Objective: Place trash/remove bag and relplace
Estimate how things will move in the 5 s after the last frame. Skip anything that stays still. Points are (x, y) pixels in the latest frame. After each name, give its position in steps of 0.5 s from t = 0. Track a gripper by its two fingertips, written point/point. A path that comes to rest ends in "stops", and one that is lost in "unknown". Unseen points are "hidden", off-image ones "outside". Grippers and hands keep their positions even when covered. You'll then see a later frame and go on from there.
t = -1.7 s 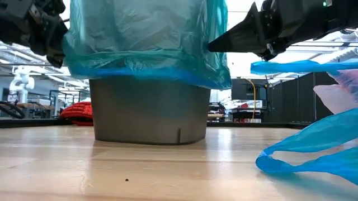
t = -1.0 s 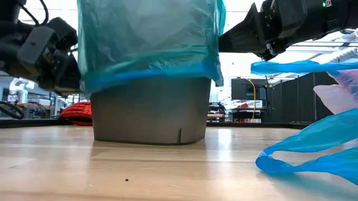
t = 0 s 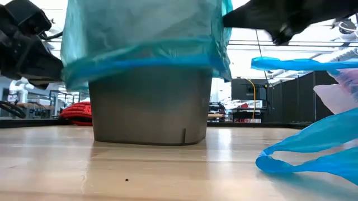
dark gray trash bin: (150, 70) (144, 70) (138, 70) (135, 70) (136, 70) (136, 70) (136, 70) (138, 70) (147, 70) (151, 70) (151, 70)
green trash bag with blue drawstring: (145, 37) (138, 39) (130, 40) (128, 35) (130, 42) (130, 42) (130, 42) (132, 42) (144, 44) (150, 44) (151, 43)
robot's left gripper: (83, 76)/(83, 76) (84, 91)/(84, 91) (49, 77)/(49, 77) (13, 39)/(13, 39) (15, 44)/(15, 44) outside outside outside outside outside (50, 8)/(50, 8)
robot's right gripper: (217, 30)/(217, 30) (204, 72)/(204, 72) (207, 83)/(207, 83) (212, 74)/(212, 74) (216, 54)/(216, 54) outside outside (137, 43)/(137, 43) (145, 74)/(145, 74) (144, 101)/(144, 101) (148, 103)/(148, 103)

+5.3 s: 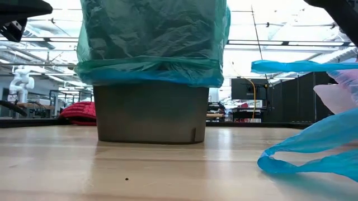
dark gray trash bin: (151, 70) (153, 70) (159, 70) (159, 70) (145, 69) (131, 68) (139, 67) (149, 67) (158, 67) (166, 67) (168, 67)
green trash bag with blue drawstring: (152, 42) (154, 42) (158, 42) (158, 42) (145, 43) (132, 43) (140, 44) (150, 45) (159, 44) (167, 44) (169, 44)
robot's right gripper: (146, 83)/(146, 83) (149, 53)/(149, 53) (163, 7)/(163, 7) (177, 3)/(177, 3) (159, 46)/(159, 46) (139, 13)/(139, 13) (125, 54)/(125, 54) (155, 82)/(155, 82) (159, 97)/(159, 97) (169, 113)/(169, 113) (164, 76)/(164, 76)

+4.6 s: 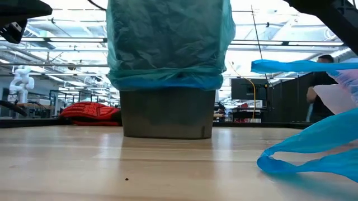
dark gray trash bin: (168, 67) (168, 67) (168, 67) (168, 67) (168, 67) (168, 67) (168, 67) (168, 67) (168, 67) (165, 66) (162, 60)
green trash bag with blue drawstring: (168, 44) (169, 44) (169, 43) (169, 43) (169, 43) (169, 43) (169, 43) (169, 43) (169, 43) (166, 42) (161, 38)
robot's left gripper: (50, 10)/(50, 10) (50, 10)/(50, 10) (61, 12)/(61, 12) (99, 6)/(99, 6) (121, 14)/(121, 14) (114, 27)/(114, 27) (102, 51)/(102, 51) (96, 14)/(96, 14) (132, 13)/(132, 13) (167, 41)/(167, 41) (165, 56)/(165, 56)
robot's right gripper: (167, 108)/(167, 108) (164, 68)/(164, 68) (169, 15)/(169, 15) outside outside (275, 4)/(275, 4) (277, 22)/(277, 22) (279, 24)/(279, 24) (278, 22)/(278, 22) (276, 26)/(276, 26) (276, 30)/(276, 30)

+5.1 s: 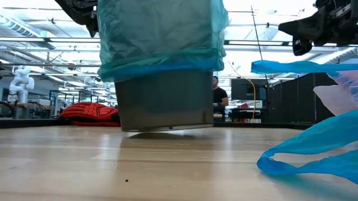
dark gray trash bin: (163, 58) (159, 63) (156, 68) (156, 68) (161, 68) (161, 68) (161, 68) (161, 68) (163, 68) (165, 68) (179, 65)
green trash bag with blue drawstring: (161, 37) (159, 40) (158, 42) (156, 42) (159, 41) (159, 42) (159, 42) (159, 42) (161, 43) (165, 45) (177, 43)
robot's left gripper: (165, 56)/(165, 56) (163, 46)/(163, 46) (144, 46)/(144, 46) (142, 58)/(142, 58) (140, 73)/(140, 73) (115, 55)/(115, 55) (111, 40)/(111, 40) (119, 48)/(119, 48) (131, 62)/(131, 62) (138, 74)/(138, 74) (144, 71)/(144, 71)
robot's right gripper: (275, 30)/(275, 30) (276, 32)/(276, 32) (276, 32)/(276, 32) (276, 33)/(276, 33) (276, 35)/(276, 35) (274, 39)/(274, 39) (258, 36)/(258, 36) (222, 36)/(222, 36) (212, 59)/(212, 59) (212, 72)/(212, 72) (221, 72)/(221, 72)

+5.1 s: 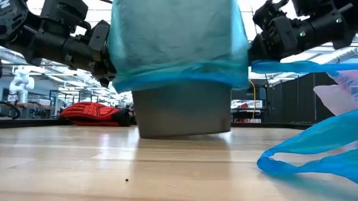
robot's left gripper: (144, 73)/(144, 73) (142, 75)/(142, 75) (138, 73)/(138, 73) (125, 55)/(125, 55) (122, 52)/(122, 52) (104, 61)/(104, 61) (99, 58)/(99, 58) stops
robot's right gripper: (223, 69)/(223, 69) (238, 66)/(238, 66) (250, 60)/(250, 60) (269, 35)/(269, 35) (277, 37)/(277, 37) (278, 47)/(278, 47) (278, 52)/(278, 52) stops

